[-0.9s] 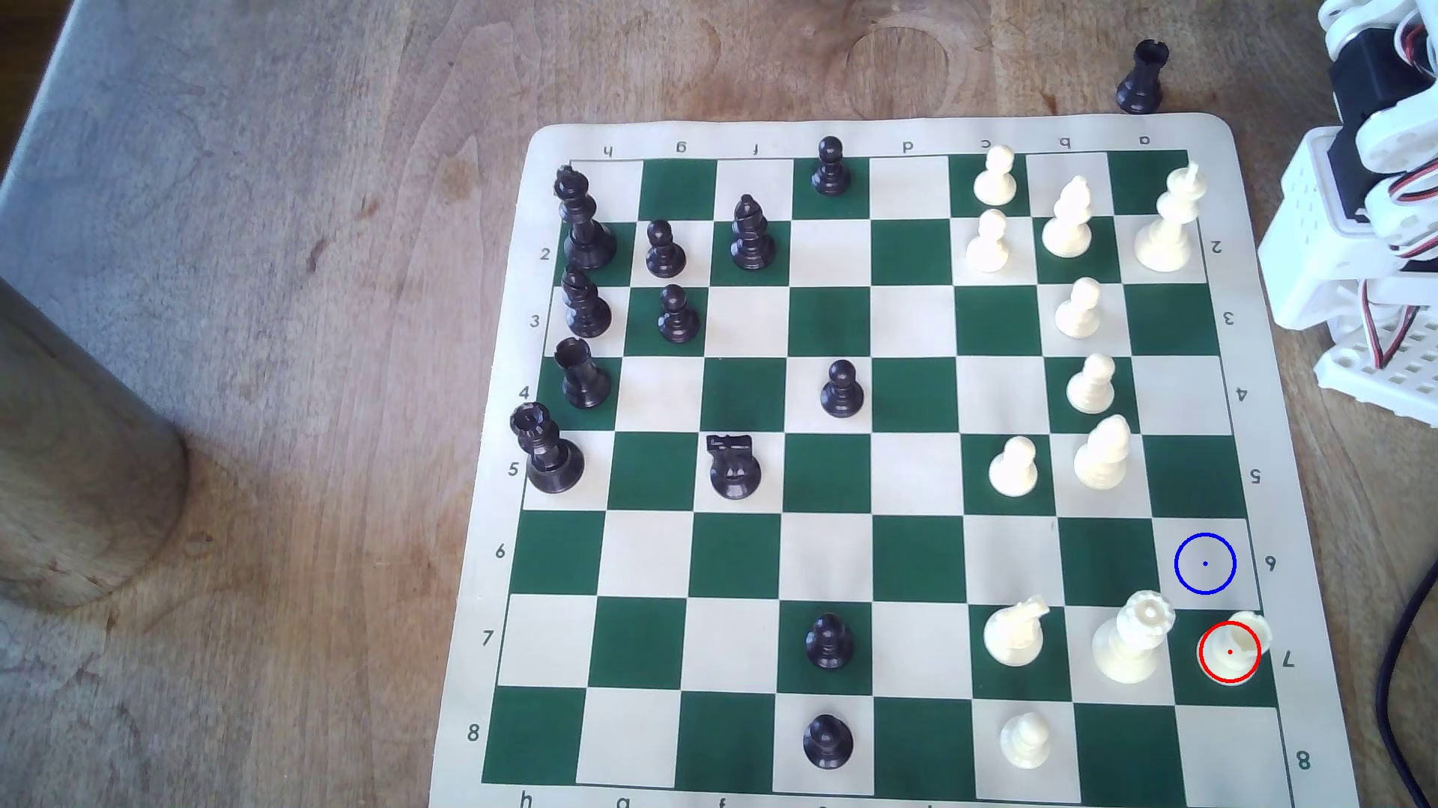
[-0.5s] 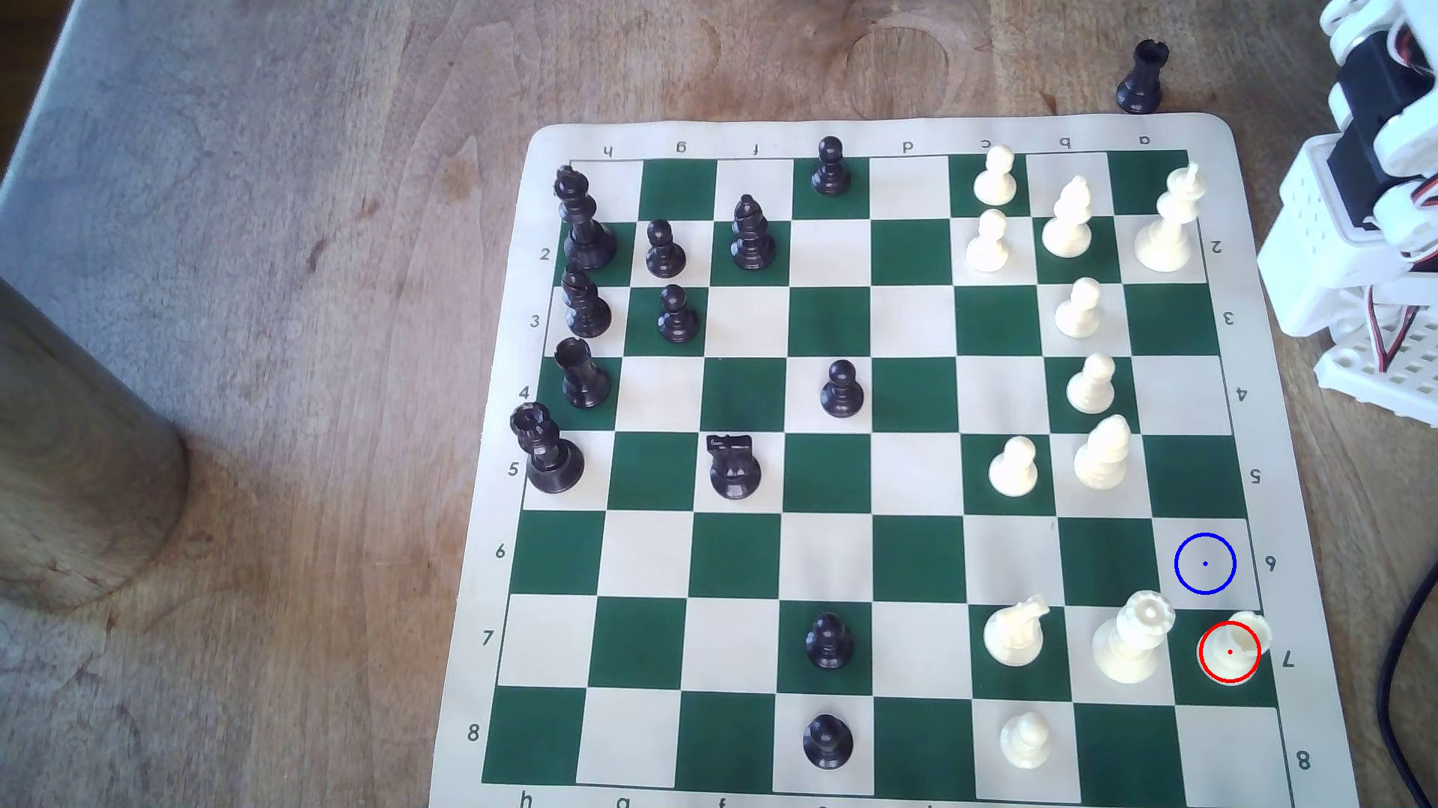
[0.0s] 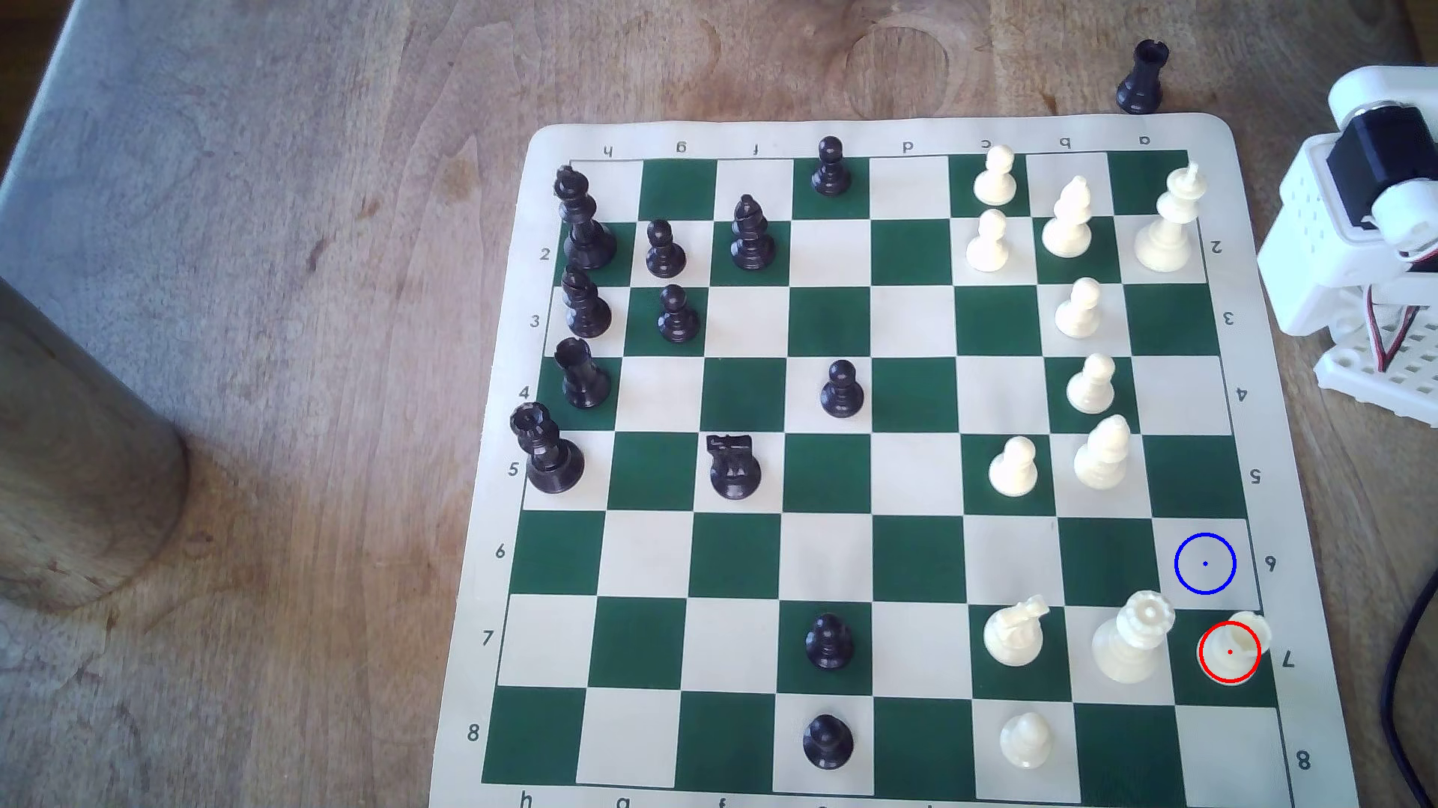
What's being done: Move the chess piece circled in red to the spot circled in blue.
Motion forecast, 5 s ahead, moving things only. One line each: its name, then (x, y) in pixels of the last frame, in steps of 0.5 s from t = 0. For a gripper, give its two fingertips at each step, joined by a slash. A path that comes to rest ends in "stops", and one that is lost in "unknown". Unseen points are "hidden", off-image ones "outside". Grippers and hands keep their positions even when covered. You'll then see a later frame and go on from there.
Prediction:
white rook: (1236, 646) (1236, 646) (1236, 646) (1236, 646) (1236, 646) (1236, 646) (1231, 648) (1225, 650) (1207, 606) (1216, 558) (1213, 556)
gripper: outside (1148, 184)/(1148, 185) (1249, 437)/(1250, 438) (1277, 538)/(1313, 579) (1253, 608)/(1309, 655) (1214, 605)/(1263, 651) (1229, 614)/(1263, 645) (1230, 639)/(1249, 656) (1186, 597)/(1204, 615) (1226, 531)/(1245, 548) (1205, 543)/(1222, 560)

